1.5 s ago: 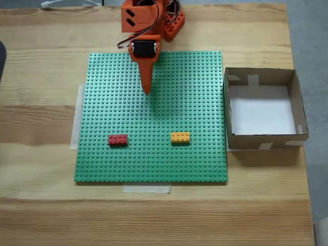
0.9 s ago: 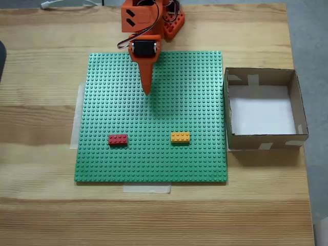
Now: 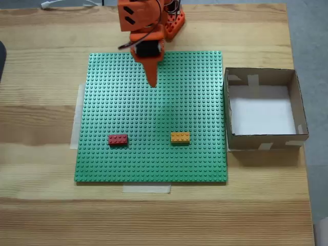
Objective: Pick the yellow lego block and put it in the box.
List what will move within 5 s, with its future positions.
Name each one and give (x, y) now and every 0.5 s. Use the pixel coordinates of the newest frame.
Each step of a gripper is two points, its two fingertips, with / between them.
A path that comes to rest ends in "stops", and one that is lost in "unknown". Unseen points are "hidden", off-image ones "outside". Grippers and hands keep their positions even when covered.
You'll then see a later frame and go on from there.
yellow lego block: (180, 137) (180, 137) (180, 137) (180, 137) (180, 137) (180, 137) (180, 137) (180, 131) (180, 117) (214, 88) (247, 75)
orange gripper: (153, 87)/(153, 85) (169, 107)/(168, 104) (177, 127)/(176, 117) (184, 144)/(182, 129) (182, 148)/(180, 132) (180, 152)/(179, 133) (180, 147)/(180, 133) (181, 137)/(180, 127) (181, 123)/(179, 113) (216, 92)/(212, 84) (252, 79)/(244, 72)

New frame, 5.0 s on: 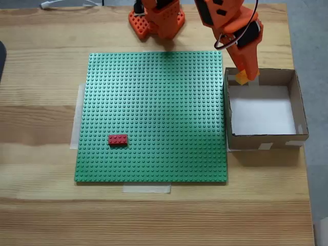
yellow lego block: (247, 75) (255, 88) (262, 100) (270, 113) (266, 113) (264, 114) (264, 116) stops
orange gripper: (252, 79)/(244, 72) (260, 92)/(252, 84) (268, 105)/(260, 97) (276, 117)/(268, 110) (271, 117)/(263, 109) (274, 114)/(264, 107) (281, 109)/(269, 102) (271, 105)/(259, 97) (234, 100)/(226, 91) (198, 95)/(193, 84) (172, 92)/(170, 81)

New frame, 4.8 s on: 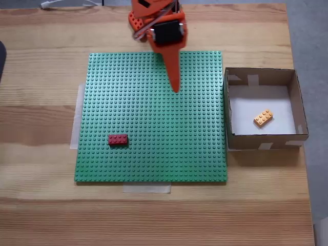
orange gripper: (176, 92)/(174, 80) (166, 92)/(165, 82) (156, 92)/(155, 84) (146, 92)/(146, 85) (148, 94)/(148, 90) stops

